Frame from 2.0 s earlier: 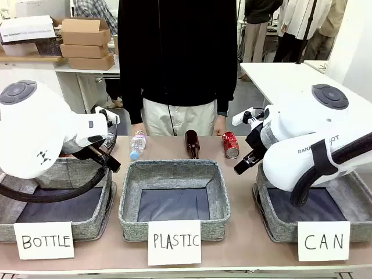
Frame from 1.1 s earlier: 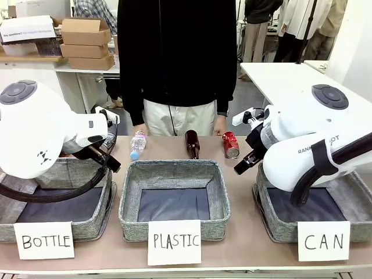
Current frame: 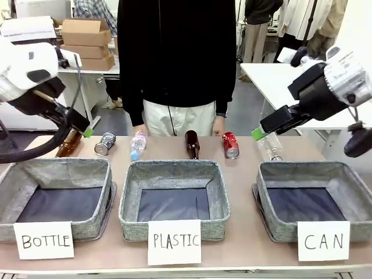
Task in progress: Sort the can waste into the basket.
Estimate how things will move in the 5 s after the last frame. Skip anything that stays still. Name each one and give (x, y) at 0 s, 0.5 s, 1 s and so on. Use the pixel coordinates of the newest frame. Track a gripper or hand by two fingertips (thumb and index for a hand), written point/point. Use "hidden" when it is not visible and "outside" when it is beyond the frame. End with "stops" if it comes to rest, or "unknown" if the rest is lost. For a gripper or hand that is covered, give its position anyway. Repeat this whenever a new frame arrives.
brown glass bottle: (69, 144) (69, 144) (69, 144) (69, 144) (82, 112) (162, 5) (146, 21) (78, 148) (54, 202) (62, 208) (66, 210)
hand on the left: (145, 138)/(140, 144) (145, 138)/(140, 144) (120, 117)/(114, 121) (76, 142)/(57, 146) (88, 115)/(71, 116) (164, 8)/(166, 5) (145, 33)/(137, 16) (81, 151)/(62, 147) (73, 158)/(54, 159) (114, 136)/(104, 140) (134, 140)/(128, 145)
hand on the right: (213, 135)/(217, 140) (213, 135)/(217, 140) (214, 135)/(218, 140) (214, 135)/(218, 140) (212, 137)/(216, 141) (210, 137)/(214, 142) (212, 138)/(216, 142) (213, 134)/(217, 139) (213, 133)/(217, 138) (208, 135)/(212, 140) (204, 136)/(208, 140)
robot's left gripper: (87, 135)/(63, 123) (71, 111)/(64, 122) (66, 101)/(69, 128) (59, 99)/(64, 125) stops
robot's right gripper: (276, 131)/(255, 135) (283, 137)/(280, 113) (295, 122)/(301, 86) (296, 124)/(304, 87) (296, 126)/(302, 91) (251, 146)/(230, 133) (256, 148)/(233, 139) (250, 140)/(228, 136) (239, 144)/(218, 141) (240, 151)/(220, 149) (236, 151)/(223, 149)

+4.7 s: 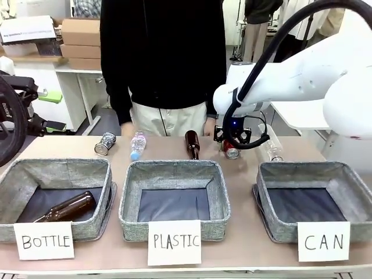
dark brown glass bottle: (192, 144) (192, 144) (192, 144) (192, 144) (186, 131) (177, 78) (167, 20) (151, 16) (76, 123) (59, 167) (45, 202)
red can: (231, 145) (231, 143) (232, 140) (271, 145) (302, 165) (299, 187) (289, 205) stops
hand on the left: (134, 139)/(128, 144) (135, 140)/(128, 145) (135, 141)/(129, 146) (141, 139)/(135, 145) (145, 137)/(139, 144) (151, 117)/(149, 124) (157, 77)/(159, 85) (144, 11)/(155, 21) (86, 131)/(60, 121) (70, 145)/(48, 143) (61, 155)/(44, 160)
hand on the right: (205, 136)/(209, 141) (203, 135)/(207, 140) (202, 135)/(206, 139) (198, 126)/(206, 136) (184, 120)/(196, 131) (172, 79)/(185, 77) (170, 36)/(179, 23) (178, 91)/(184, 100) (210, 134)/(213, 137) (208, 133)/(211, 137) (205, 133)/(209, 136)
robot's right gripper: (233, 151)/(226, 151) (234, 151)/(224, 150) (235, 150)/(225, 149) (266, 142)/(255, 141) (312, 183)/(302, 181) (312, 180)/(294, 175) (313, 179)/(292, 173) (295, 158)/(283, 142) (292, 150)/(285, 131) (292, 153)/(284, 135) (292, 153)/(284, 134)

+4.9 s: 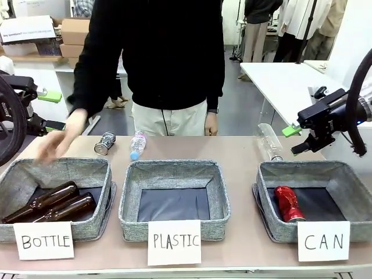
black and silver can: (105, 144) (105, 144) (105, 144) (105, 144) (105, 144) (106, 144) (109, 143) (112, 143) (110, 139) (106, 131) (84, 111)
large clear plastic bottle: (270, 144) (270, 144) (270, 144) (270, 144) (270, 144) (270, 144) (245, 108) (183, 17) (177, 80) (167, 191) (173, 201)
hand on the left: (57, 156)/(38, 160) (79, 151)/(65, 156) (102, 147)/(91, 152) (124, 142)/(117, 148) (140, 139)/(135, 145) (144, 139)/(139, 145) (146, 138)/(140, 144) (146, 138)/(141, 144) (145, 138)/(140, 144) (143, 137)/(138, 143) (143, 137)/(137, 143)
hand on the right: (206, 133)/(209, 136) (204, 133)/(208, 137) (203, 134)/(207, 137) (202, 134)/(205, 138) (203, 134)/(206, 138) (225, 137)/(238, 139) (231, 108)/(257, 103) (171, 25)/(196, 10) (172, 78)/(188, 74) (173, 171)/(176, 188) (174, 165)/(186, 186)
robot's left gripper: (60, 99)/(65, 125) (70, 107)/(70, 129) (119, 125)/(102, 125) (119, 126)/(101, 125) (119, 127)/(101, 125) (113, 140)/(93, 138) (123, 150)/(104, 149) (119, 151)/(112, 151) (116, 151)/(115, 150) (113, 139)/(100, 139) (92, 116)/(80, 114)

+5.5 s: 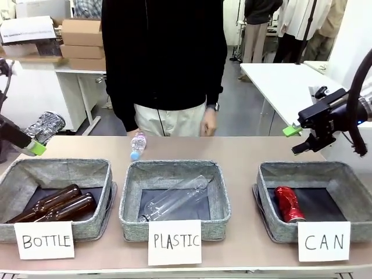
black and silver can: (41, 133) (141, 147) (242, 161) (343, 175) (328, 178) (319, 185) (320, 198) (321, 211) stops
small water bottle with blue cap: (138, 145) (138, 145) (138, 145) (138, 145) (142, 143) (149, 122) (160, 72) (171, 23) (164, 60) (153, 120) (142, 179)
hand on the left: (141, 139)/(136, 145) (140, 139)/(135, 144) (139, 138)/(133, 143) (138, 137)/(132, 142) (148, 138)/(133, 144) (154, 139)/(134, 145) outside outside outside outside (156, 172)/(128, 183)
hand on the right: (201, 134)/(204, 138) (201, 134)/(204, 138) (200, 134)/(204, 139) (199, 135)/(203, 139) (205, 134)/(209, 138) (208, 134)/(212, 138) (207, 135)/(211, 139) (207, 136)/(211, 140) (207, 135)/(211, 140) stops
robot's left gripper: (42, 150)/(35, 143) (88, 162)/(86, 151) (242, 184)/(247, 168) (323, 190)/(332, 171) (305, 196)/(308, 179) (308, 197)/(312, 179) (305, 196)/(311, 171) (268, 179)/(275, 157) (138, 105)/(140, 100) (8, 82)/(29, 97) outside/(21, 97)
robot's right gripper: (293, 152)/(284, 134) (298, 149)/(290, 130) outside outside outside outside outside outside outside (304, 138)/(299, 109) (284, 140)/(278, 109)

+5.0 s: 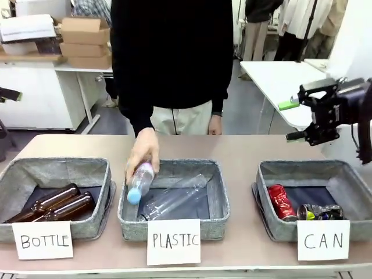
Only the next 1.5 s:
small water bottle with blue cap: (142, 179) (144, 188) (145, 197) (145, 197)
hand on the left: (156, 172)/(128, 183) (153, 150)/(137, 158) (151, 128)/(145, 133) (141, 137)/(135, 143)

